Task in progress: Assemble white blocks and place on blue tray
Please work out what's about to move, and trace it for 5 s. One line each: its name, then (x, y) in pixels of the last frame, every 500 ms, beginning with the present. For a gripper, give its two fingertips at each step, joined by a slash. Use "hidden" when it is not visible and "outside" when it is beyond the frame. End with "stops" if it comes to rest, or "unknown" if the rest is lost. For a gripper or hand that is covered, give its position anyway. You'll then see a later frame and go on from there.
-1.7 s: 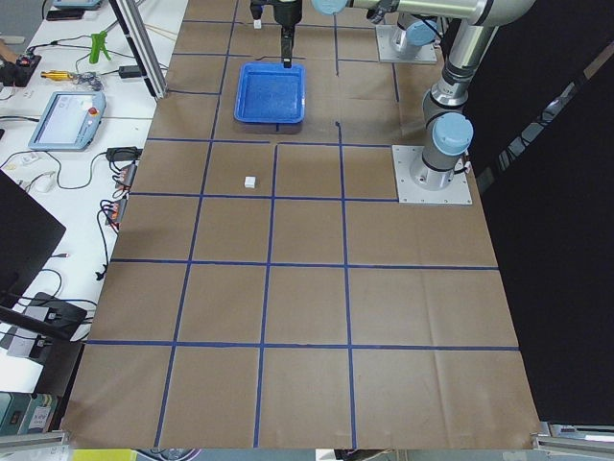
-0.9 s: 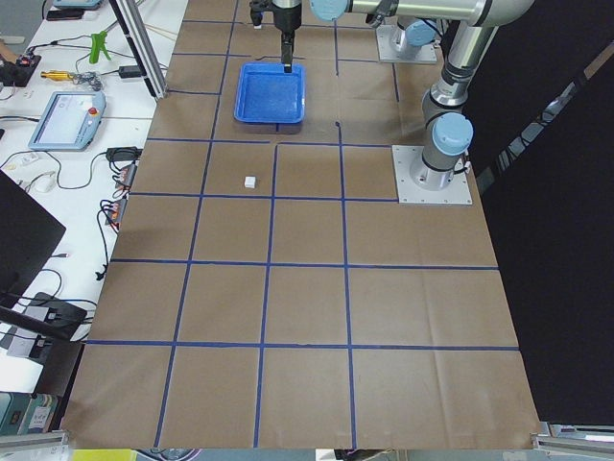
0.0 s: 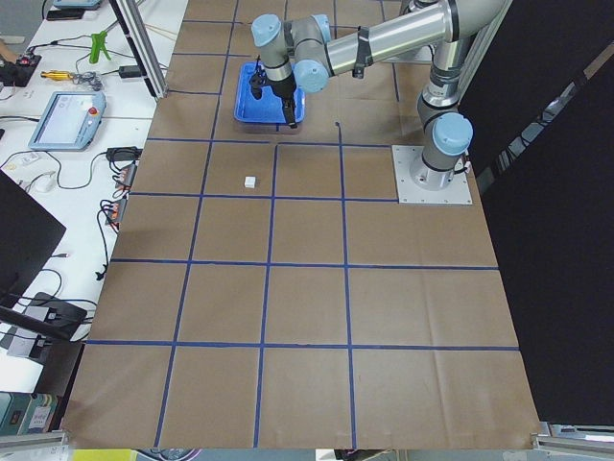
small white block: (249, 182) (249, 182) (249, 182) (249, 182) (249, 173) (248, 162) (256, 142) (266, 121) (277, 100) (278, 93) (275, 92)
robot's left gripper: (294, 128)/(293, 110) (279, 160)/(279, 140) (258, 184)/(260, 164) (251, 189)/(254, 170) (252, 186)/(253, 177) (250, 173)/(252, 165) (257, 124)/(261, 118) (271, 101)/(276, 97) (275, 98)/(282, 95) (278, 95)/(286, 94) (271, 93)/(279, 94)
robot's right gripper: outside outside outside outside outside (263, 8)/(244, 8) (269, 21)/(250, 22) (271, 24)/(253, 26) (272, 24)/(255, 25) (267, 25)/(259, 26) (263, 19)/(256, 19)

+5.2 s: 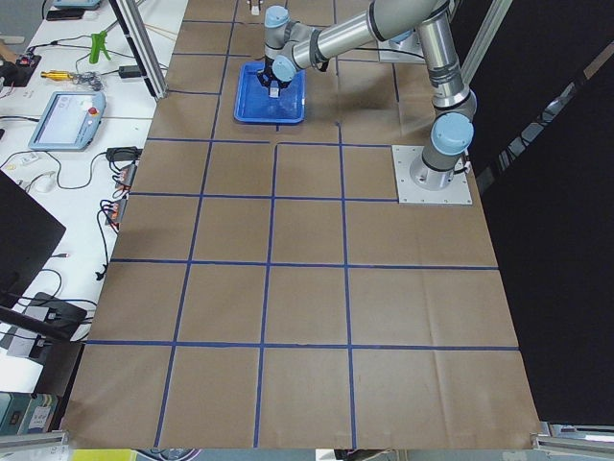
small white block: (255, 11) hidden hidden hidden (268, 50) (270, 62) (273, 76) (274, 84) (274, 87) stops
robot's left gripper: (271, 94)/(279, 95) (272, 98)/(280, 99) (269, 97)/(285, 97) (273, 77)/(296, 77) (292, 51)/(317, 47) (299, 44)/(323, 35) (292, 48)/(300, 31) (289, 53)/(292, 35) (288, 58)/(289, 40) stops
robot's right gripper: (261, 13)/(254, 13) (264, 7)/(256, 7) (273, 16)/(265, 15) (276, 27)/(269, 27) (274, 49)/(266, 48) (276, 72)/(267, 71) (280, 83)/(272, 82) (281, 87)/(273, 86) stops

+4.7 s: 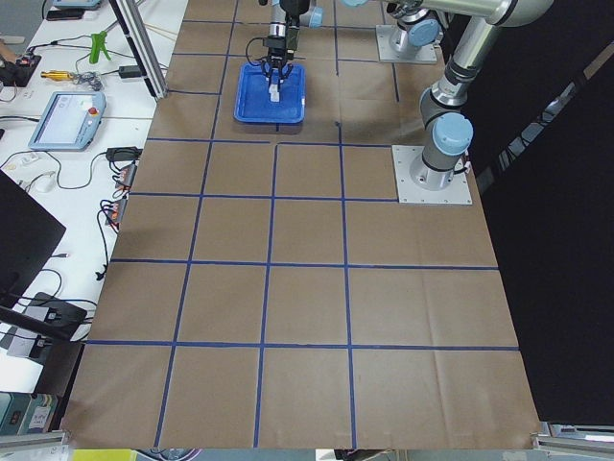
robot's right gripper: (279, 91)/(272, 89) (280, 91)/(272, 90) (282, 94)/(274, 93) (282, 94)/(275, 93) (283, 94)/(275, 93) (284, 94)/(274, 93) (284, 94)/(273, 93) (284, 93)/(271, 92) (280, 85)/(261, 81) (278, 64)/(261, 60) (282, 32)/(272, 25)

